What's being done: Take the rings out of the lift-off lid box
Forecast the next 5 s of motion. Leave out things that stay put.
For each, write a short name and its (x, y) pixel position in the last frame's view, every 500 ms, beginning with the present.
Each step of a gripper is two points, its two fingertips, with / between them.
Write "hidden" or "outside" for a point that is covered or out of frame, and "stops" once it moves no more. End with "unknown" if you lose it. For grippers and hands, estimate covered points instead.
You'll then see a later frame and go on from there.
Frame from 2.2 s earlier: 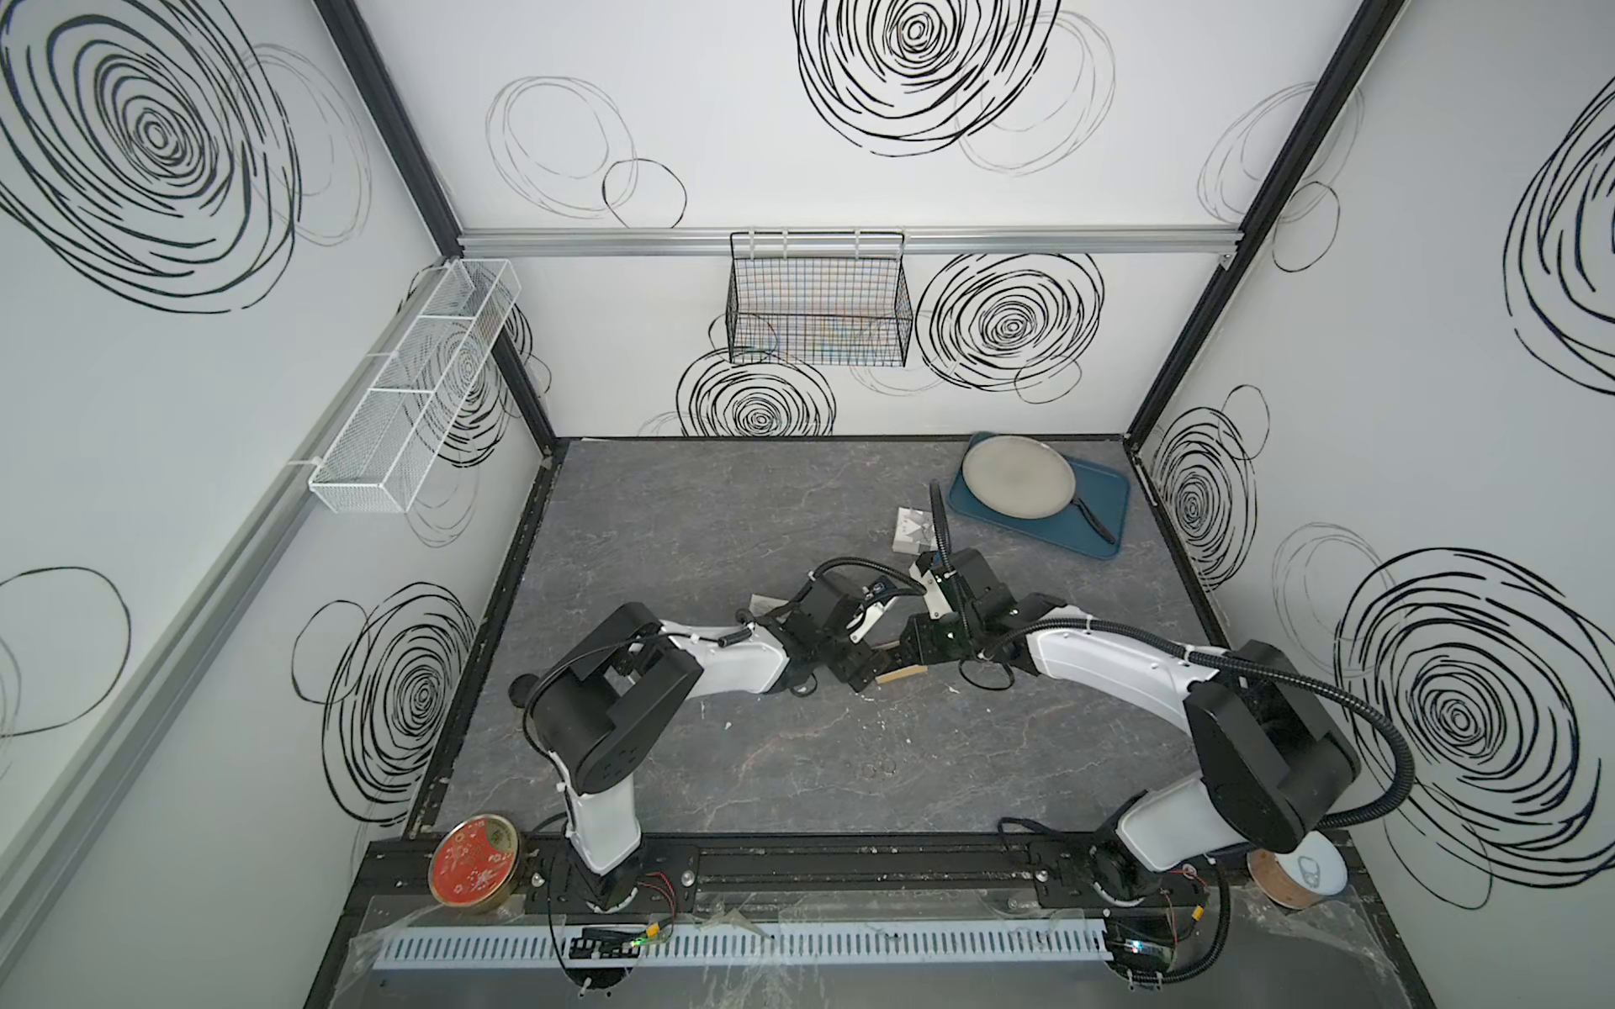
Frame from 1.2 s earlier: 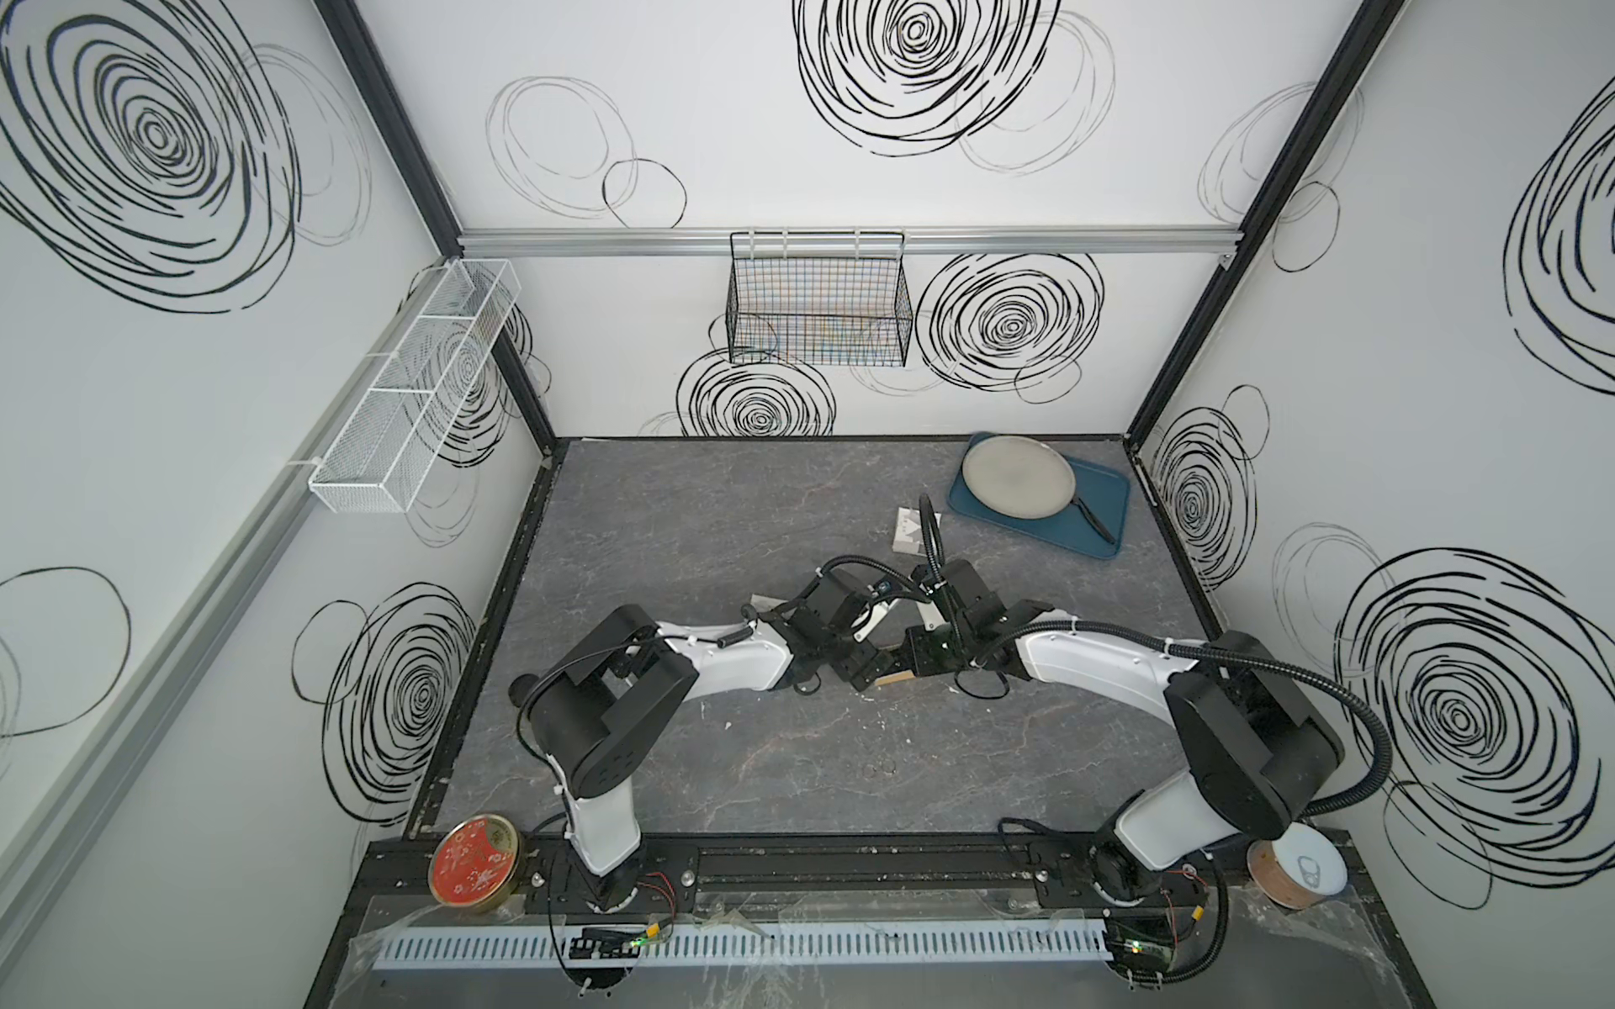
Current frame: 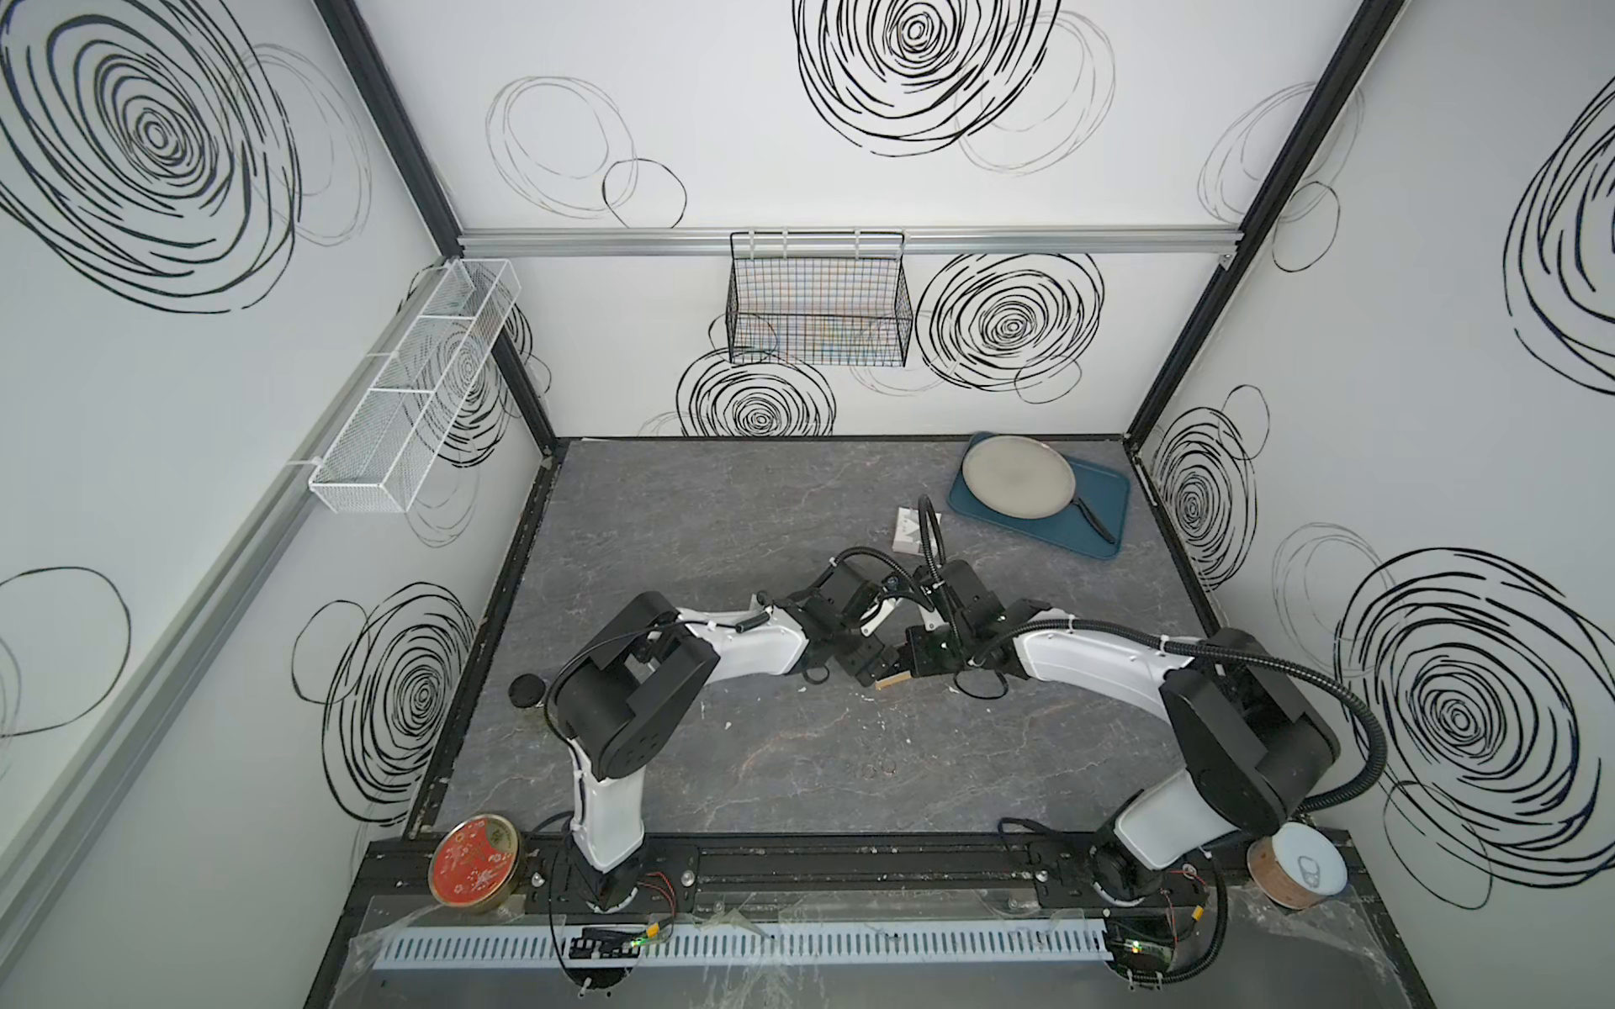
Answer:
left gripper: (868, 686)/(896, 656) (871, 684)/(898, 653) (871, 681)/(901, 651) (868, 679)/(898, 648) (868, 679)/(898, 648) (861, 676)/(892, 644) (850, 683)/(880, 650) stops
right gripper: (901, 663)/(901, 653) (898, 658)/(898, 651) (918, 704)/(918, 696) (911, 764)/(911, 759) (904, 762)/(904, 755) (916, 731)/(901, 713) (908, 667)/(894, 647) (896, 664)/(885, 648) stops

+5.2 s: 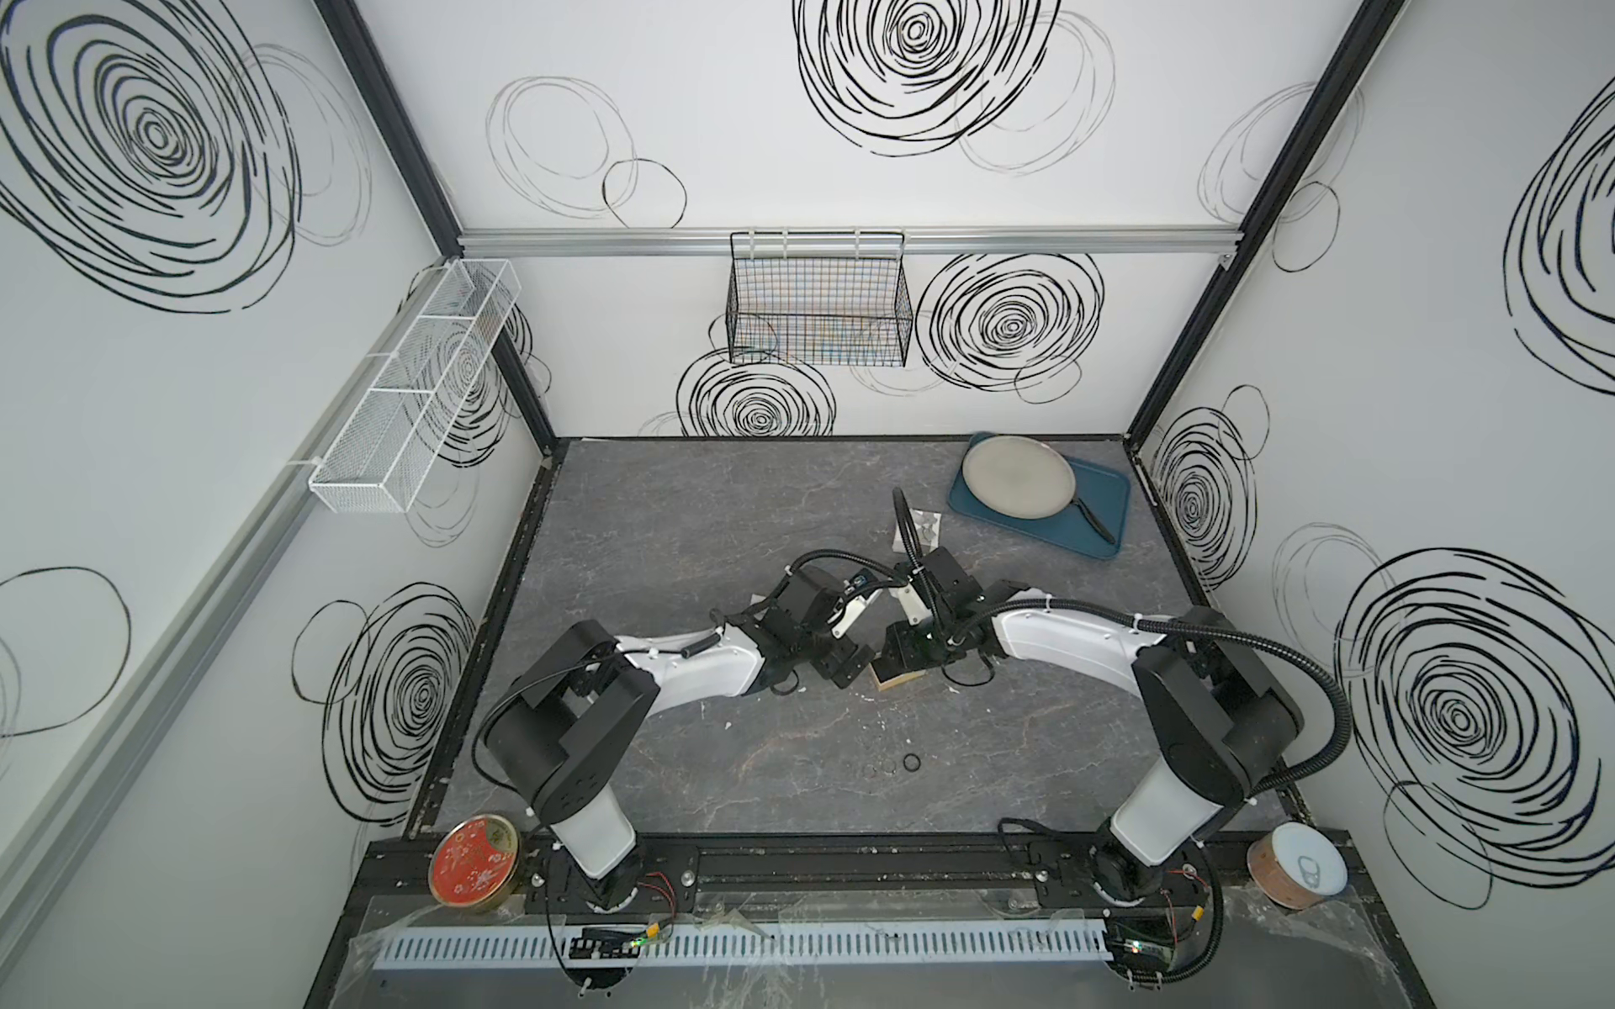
right gripper: (891, 671)/(883, 658) (893, 668)/(886, 656) (896, 668)/(888, 656) (896, 668)/(891, 657) (898, 668)/(894, 658) (901, 668)/(898, 658) (901, 663)/(899, 655) (908, 686)/(908, 678) (926, 754)/(926, 747) stops

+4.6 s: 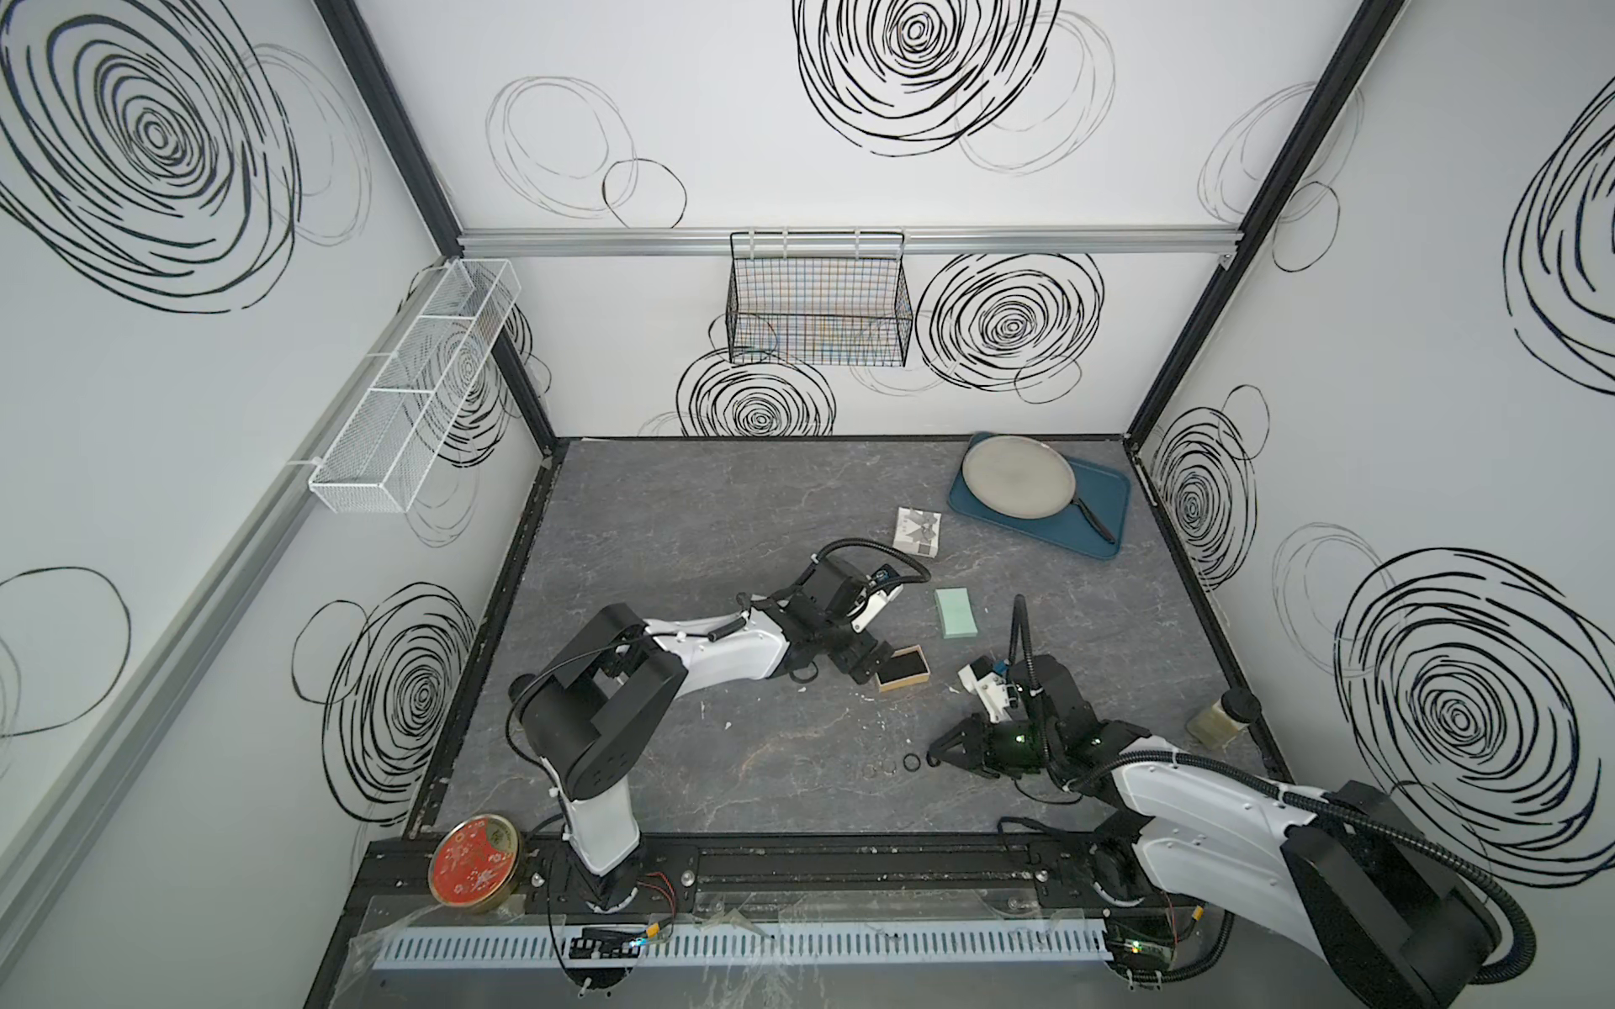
mint green box lid: (954, 610) (954, 610) (954, 610) (954, 610) (954, 610) hidden hidden (955, 611) (952, 615) (932, 628) (911, 641)
left gripper: (860, 681)/(891, 648) (860, 679)/(891, 646) (852, 678)/(885, 642) (850, 684)/(881, 649) (850, 689)/(881, 654) (847, 701)/(876, 664) (828, 714)/(860, 668) (806, 731)/(845, 676) (797, 744)/(840, 686) stops
right gripper: (929, 757)/(929, 749) (934, 754)/(929, 742) (927, 723)/(911, 706) (905, 694)/(890, 680) (894, 668)/(882, 652) (907, 641)/(895, 619) (927, 623)/(920, 593) (943, 617)/(940, 580) (937, 628)/(932, 593) (915, 642)/(910, 604) (893, 656)/(888, 615)

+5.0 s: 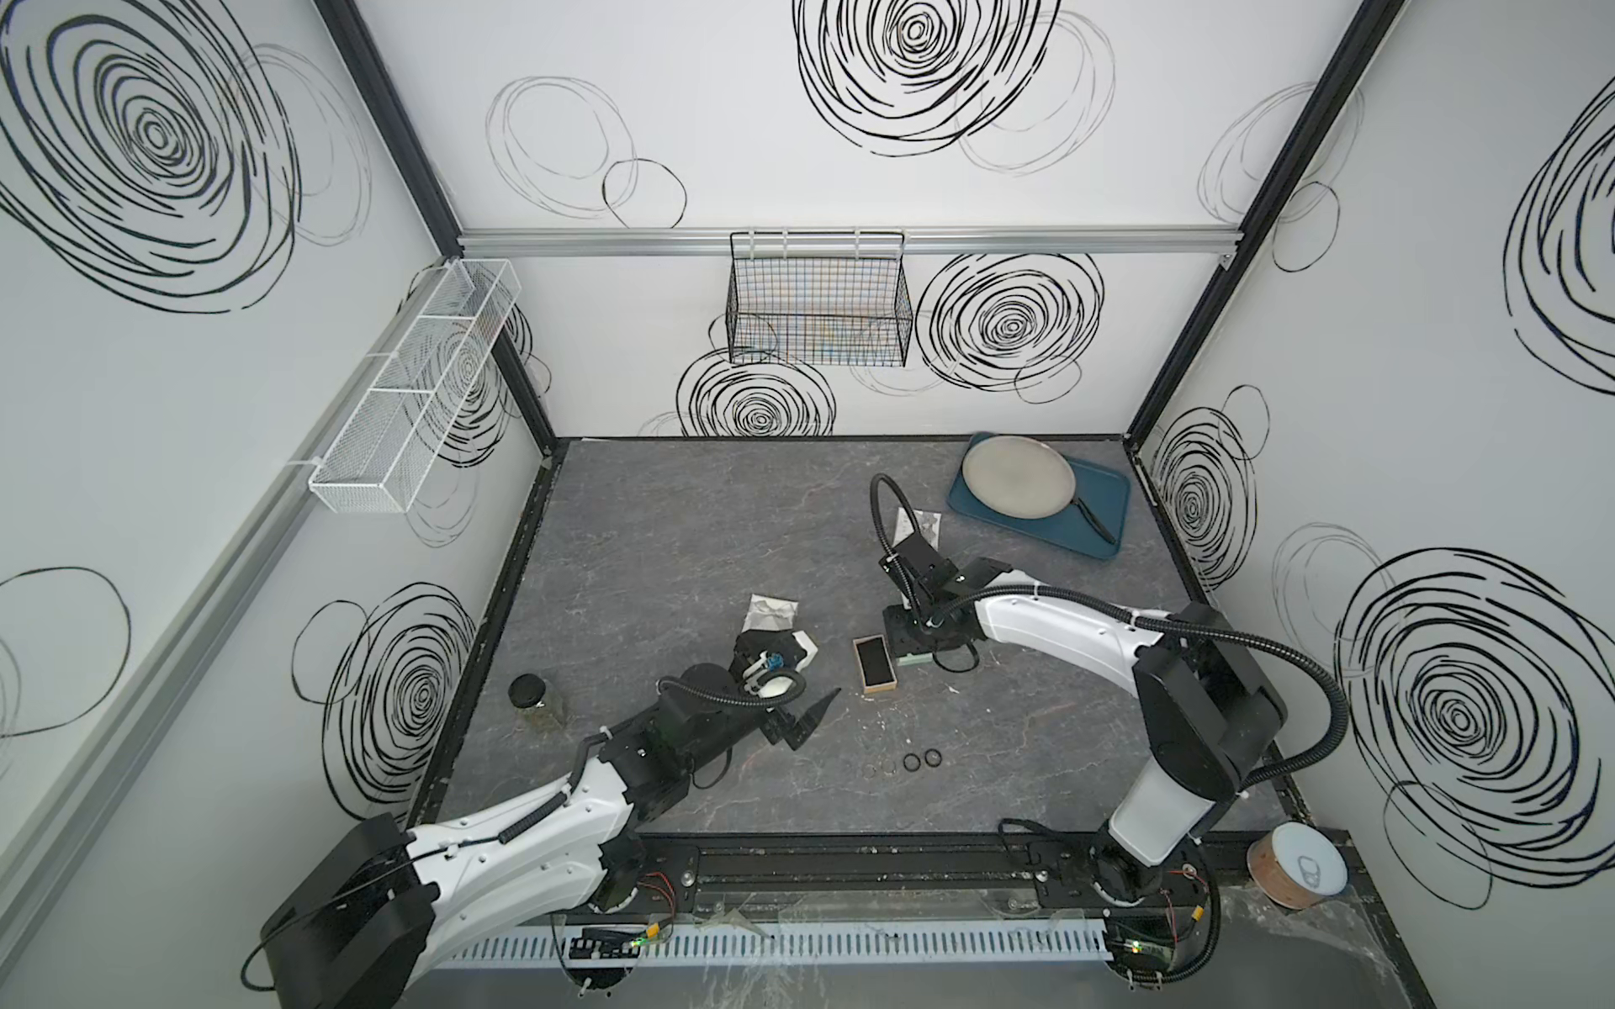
mint green box lid: (911, 641) (884, 660) stops
left gripper: (795, 747)/(840, 689) (795, 747)/(840, 689) (795, 747)/(840, 689) (795, 747)/(840, 689) (795, 747)/(840, 689) (795, 747)/(840, 689) (810, 722)/(849, 666) (838, 705)/(872, 661) stops
right gripper: (893, 656)/(888, 615) (865, 674)/(860, 634) (862, 675)/(856, 634) (857, 672)/(852, 632) (855, 672)/(850, 632) (854, 675)/(849, 633) (873, 661)/(866, 620) (896, 667)/(890, 626) (902, 680)/(895, 637) stops

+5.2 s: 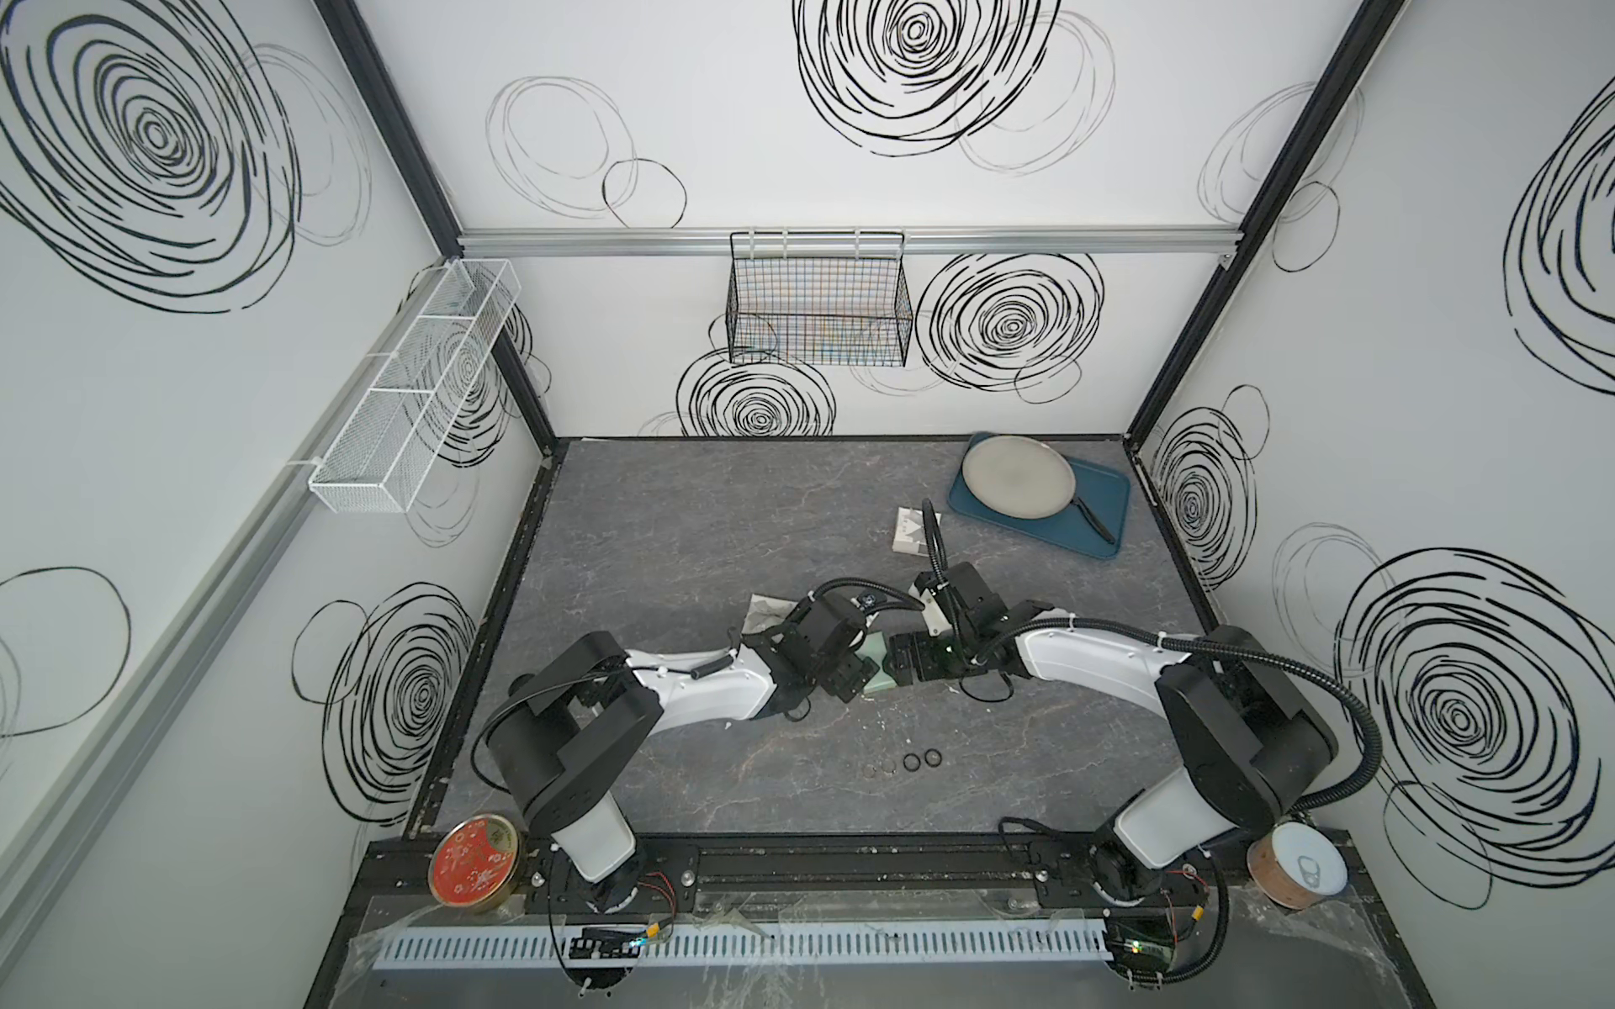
mint green box lid: (876, 661) (876, 663) (876, 665) (876, 666) (876, 666) (884, 609) (876, 551) (879, 530) stops
left gripper: (845, 701)/(876, 663) (823, 718)/(858, 671) (801, 735)/(840, 678) (789, 742)/(831, 679) stops
right gripper: (896, 684)/(888, 641) (876, 675)/(868, 632) (856, 667)/(848, 624) (848, 673)/(840, 630) (852, 678)/(846, 637) (865, 620)/(862, 580) (858, 557)/(857, 521) (862, 535)/(862, 499) (862, 534)/(861, 499) (860, 537)/(858, 502) (848, 529)/(846, 492)

